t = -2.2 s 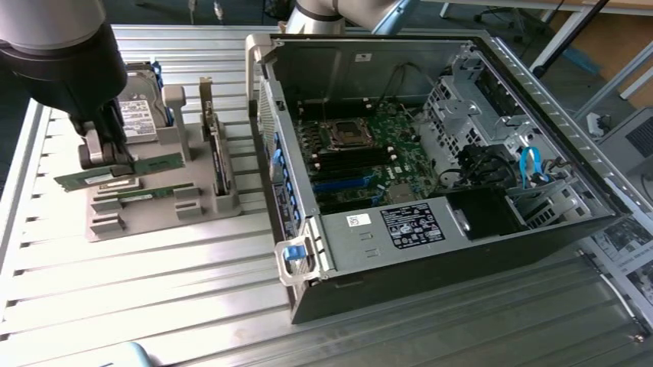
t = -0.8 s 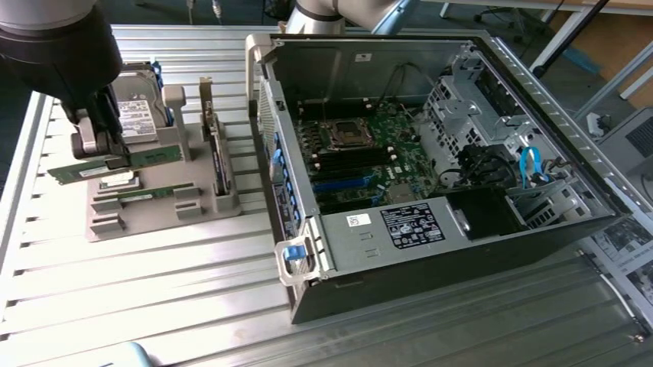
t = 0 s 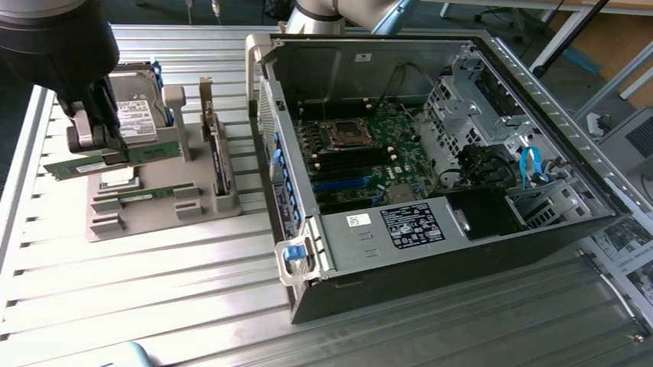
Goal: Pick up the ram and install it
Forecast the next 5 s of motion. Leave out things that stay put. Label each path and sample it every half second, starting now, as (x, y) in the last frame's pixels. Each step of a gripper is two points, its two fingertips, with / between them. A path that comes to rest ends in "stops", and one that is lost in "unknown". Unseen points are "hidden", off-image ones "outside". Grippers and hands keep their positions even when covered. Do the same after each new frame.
green RAM stick: (113, 160) (112, 157) (110, 154) (108, 151) (106, 148) (105, 146) (103, 143) (101, 141) (100, 138) (98, 135) (97, 132)
gripper: (117, 155)/(117, 158) (115, 152)/(116, 155) (113, 148)/(114, 151) (112, 146)/(112, 149) (111, 143)/(111, 146) (109, 140)/(110, 143) (108, 137)/(108, 140) (107, 134)/(107, 137) (105, 131)/(106, 134) (104, 128)/(104, 131) (103, 125)/(103, 128)

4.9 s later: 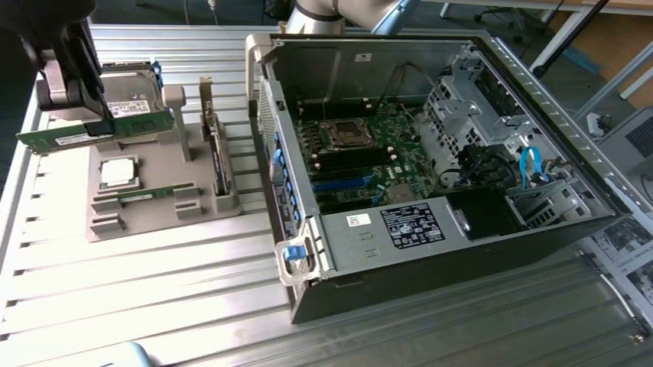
green RAM stick: (97, 133) (95, 129) (93, 126) (91, 123) (89, 120) (87, 117) (85, 115) (84, 113) (83, 111) stops
gripper: (103, 126)/(103, 129) (101, 123)/(102, 126) (100, 120)/(100, 123) (98, 116)/(99, 119) (97, 113)/(97, 116) (96, 110)/(96, 113) (94, 108)/(95, 111) (93, 105)/(93, 109) (92, 103)/(92, 106) (91, 100)/(91, 103) (90, 97)/(90, 100)

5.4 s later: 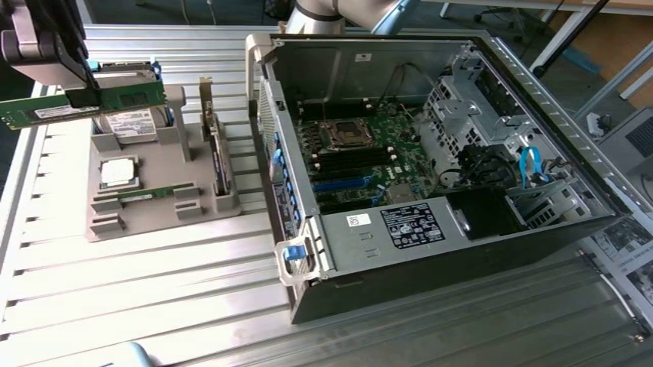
green RAM stick: (79, 106) (84, 105) (90, 105) (95, 104) (101, 103) (107, 103) (114, 103) (120, 103) (128, 102) (136, 102) (141, 102)
gripper: (89, 97)/(89, 100) (90, 96)/(90, 100) (96, 96)/(97, 99) (105, 96)/(105, 99) (111, 96)/(111, 99) (117, 96)/(117, 99) (123, 96)/(123, 99) (129, 95)/(130, 98) (135, 95)/(135, 98) (141, 95)/(141, 98) (147, 95)/(147, 98)

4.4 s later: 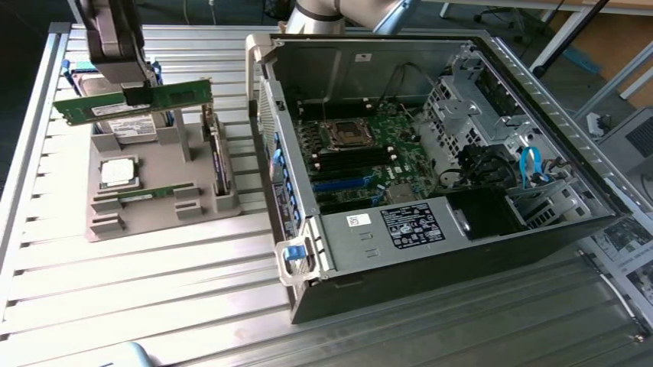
green RAM stick: (135, 102) (140, 102) (145, 102) (151, 102) (156, 102) (161, 101) (166, 101) (171, 101) (177, 101) (182, 101) (186, 101)
gripper: (140, 95)/(140, 98) (145, 95)/(146, 98) (151, 95)/(152, 98) (157, 95)/(157, 97) (162, 94)/(163, 97) (167, 94)/(168, 97) (173, 94)/(174, 97) (178, 94)/(179, 97) (183, 94)/(183, 97) (187, 94)/(188, 97) (192, 94)/(192, 96)

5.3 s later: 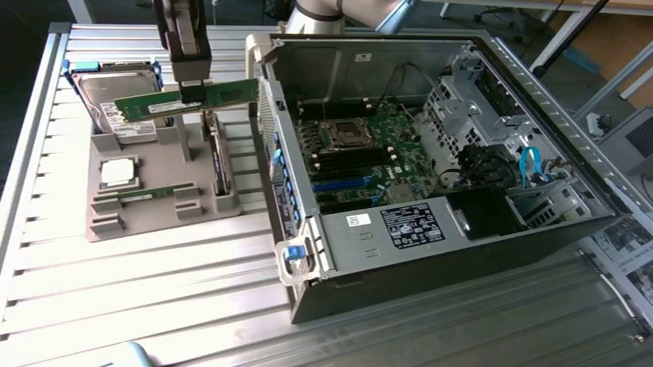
green RAM stick: (188, 101) (195, 100) (200, 100) (207, 100) (213, 100) (218, 99) (223, 99) (229, 98) (233, 98) (236, 98) (239, 98)
gripper: (194, 93)/(195, 96) (199, 93)/(200, 96) (206, 93)/(207, 96) (212, 93)/(213, 96) (218, 93)/(219, 95) (223, 92)/(224, 95) (228, 92)/(229, 95) (234, 92)/(235, 95) (238, 92)/(239, 94) stops

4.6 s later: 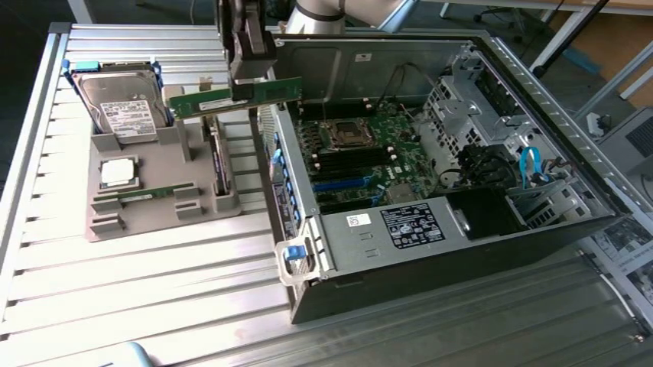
green RAM stick: (237, 98) (239, 98) (241, 98) (244, 98) (246, 98) (249, 98) (252, 98) (255, 98) (258, 97) stops
gripper: (241, 92)/(242, 94) (243, 91)/(244, 94) (246, 91)/(247, 94) (248, 91)/(249, 94) (250, 91)/(251, 94) (252, 91)/(253, 94) (255, 91)/(256, 94) (258, 91)/(259, 93) (261, 91)/(262, 93) stops

